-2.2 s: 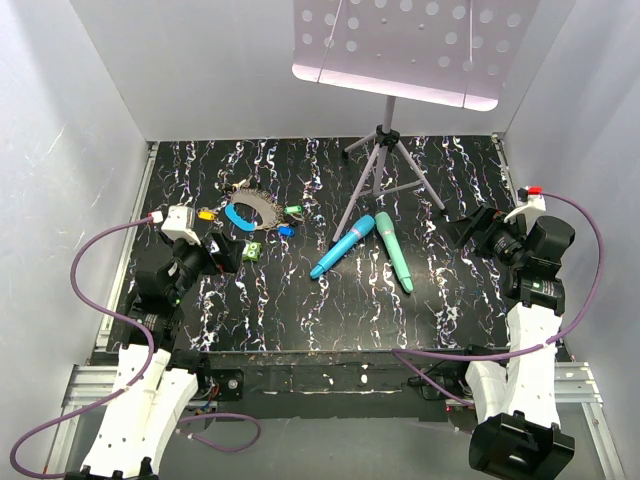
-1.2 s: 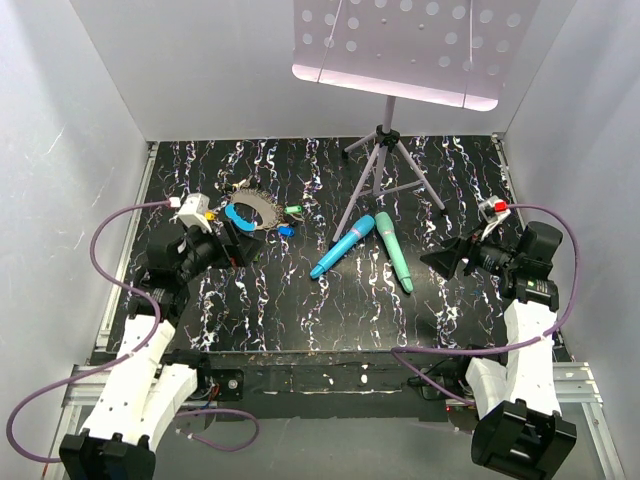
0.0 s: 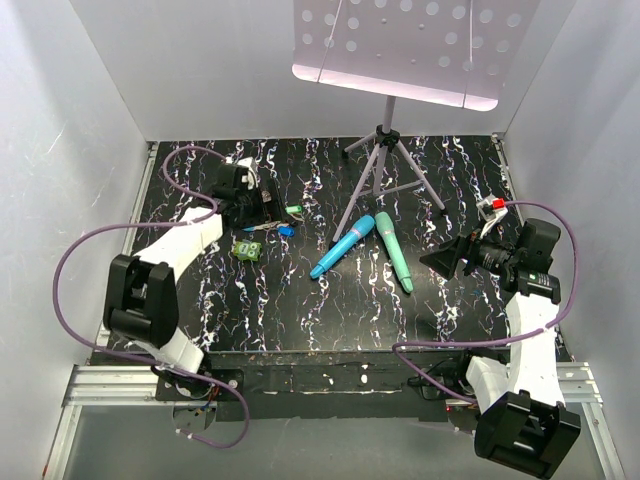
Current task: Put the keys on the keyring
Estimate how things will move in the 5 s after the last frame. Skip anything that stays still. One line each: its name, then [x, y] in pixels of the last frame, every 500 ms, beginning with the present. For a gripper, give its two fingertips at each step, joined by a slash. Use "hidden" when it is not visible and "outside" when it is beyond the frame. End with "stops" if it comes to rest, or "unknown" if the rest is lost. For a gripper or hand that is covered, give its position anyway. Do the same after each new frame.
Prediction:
robot's left gripper: [254, 223]/[285, 215] [255, 214]/[280, 210] [261, 205]/[279, 202] [256, 208]/[275, 206] [223, 215]/[242, 210] [200, 214]/[213, 206] [190, 215]/[200, 208] [195, 216]/[202, 212] stops

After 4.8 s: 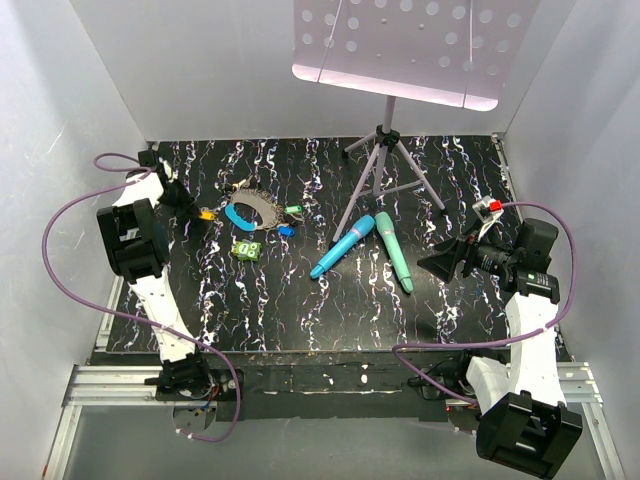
key with yellow tag: [207, 215] [207, 215] [209, 211] [239, 231] [288, 268] [337, 304] [366, 318] [372, 324] stops
robot's left gripper: [195, 217]/[199, 214] [196, 214]/[199, 211] [199, 213]/[200, 212] [199, 211]/[200, 210] [255, 241]/[256, 241] [336, 302]/[337, 303] [369, 314]/[370, 315] [370, 319]/[371, 321] [367, 319]/[368, 321] [371, 318]/[372, 319] [372, 318]/[373, 319]
robot's right gripper: [419, 259]/[435, 245] [419, 259]/[435, 245] [418, 260]/[434, 246] [418, 261]/[433, 247] [412, 284]/[423, 258] [402, 310]/[406, 275] [392, 325]/[388, 298] [384, 320]/[380, 304] [381, 321]/[377, 307] [379, 323]/[376, 313] [378, 324]/[375, 316]

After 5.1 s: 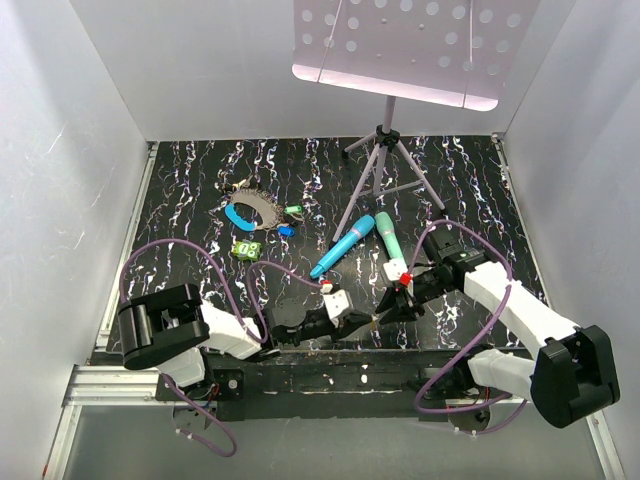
key with yellow tag: [374, 323] [365, 333] [368, 331] [369, 328] [371, 326] stops

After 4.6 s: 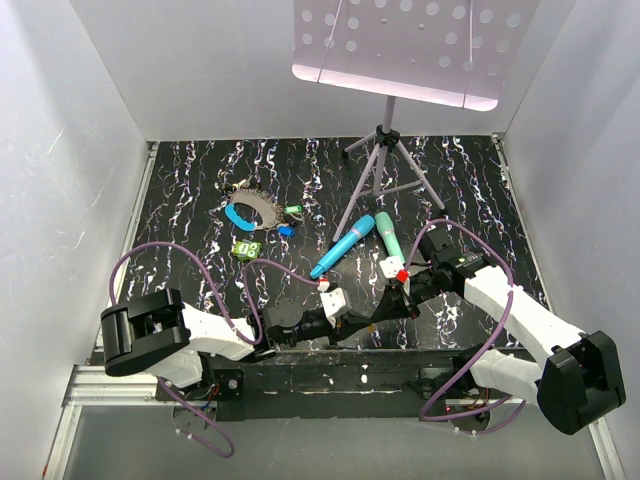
key with yellow tag: [371, 327] [371, 321] [372, 292] [378, 311] [369, 303] [366, 304] [365, 306] [364, 308] [360, 307] stops
robot's left gripper: [370, 320]/[371, 321] [365, 311]/[369, 321] [328, 288]/[342, 314] [342, 290]/[353, 311] [360, 304]/[364, 315] [362, 301]/[364, 307] [362, 300]/[364, 306] [364, 302]/[364, 303] [360, 299]/[361, 300] [356, 303]/[357, 305] [357, 305]/[357, 306]
robot's right gripper: [371, 320]/[371, 320] [369, 312]/[369, 312] [373, 285]/[373, 285] [380, 303]/[380, 303] [370, 294]/[370, 294] [367, 298]/[367, 298] [366, 300]/[366, 300] [365, 302]/[365, 302] [369, 305]/[366, 293] [368, 309]/[365, 298] [364, 310]/[360, 300]

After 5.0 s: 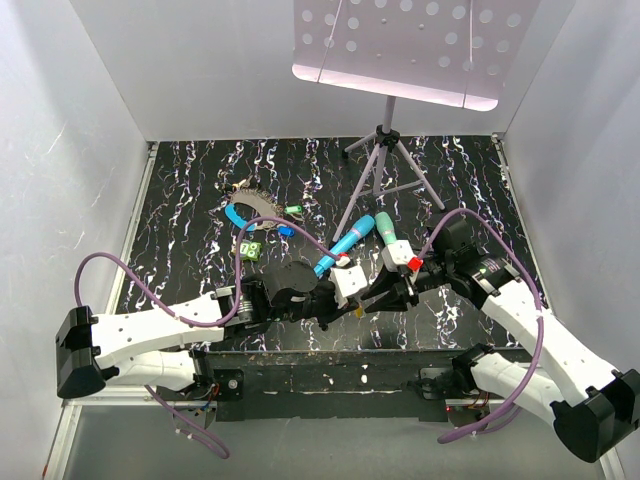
robot's left gripper: [357, 305]/[358, 306] [358, 305]/[358, 306] [359, 305]/[359, 306] [315, 289]/[328, 314] [335, 306]/[342, 327] [354, 304]/[357, 315] [360, 306]/[361, 311] stops
robot's right gripper: [364, 310]/[360, 300] [362, 309]/[359, 303] [360, 306]/[360, 306] [367, 317]/[367, 317] [365, 310]/[365, 310] stops

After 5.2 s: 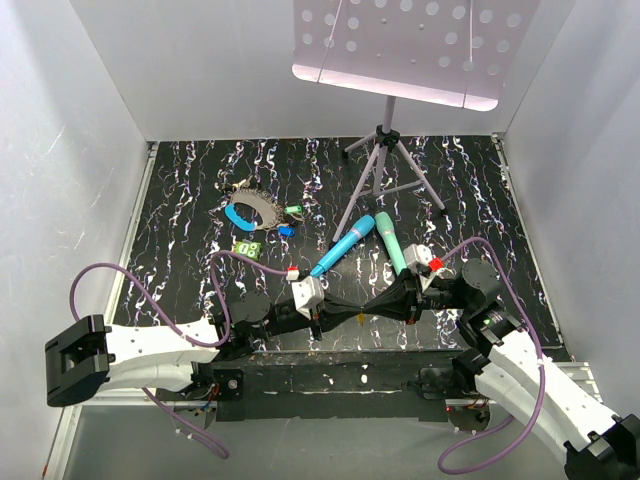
key with yellow tag: [361, 317] [354, 313] [354, 318] [355, 318] [357, 318] [359, 318] [364, 317] [359, 306] [362, 307] [362, 307] [354, 296]
robot's left gripper: [360, 307]/[360, 309] [351, 305]/[352, 307] [352, 309]/[353, 311] [353, 309]/[354, 310] [354, 309]/[354, 311] [308, 281]/[323, 300] [314, 297]/[330, 307] [323, 300]/[337, 308] [325, 301]/[339, 308] [329, 299]/[342, 308] [336, 293]/[340, 299]

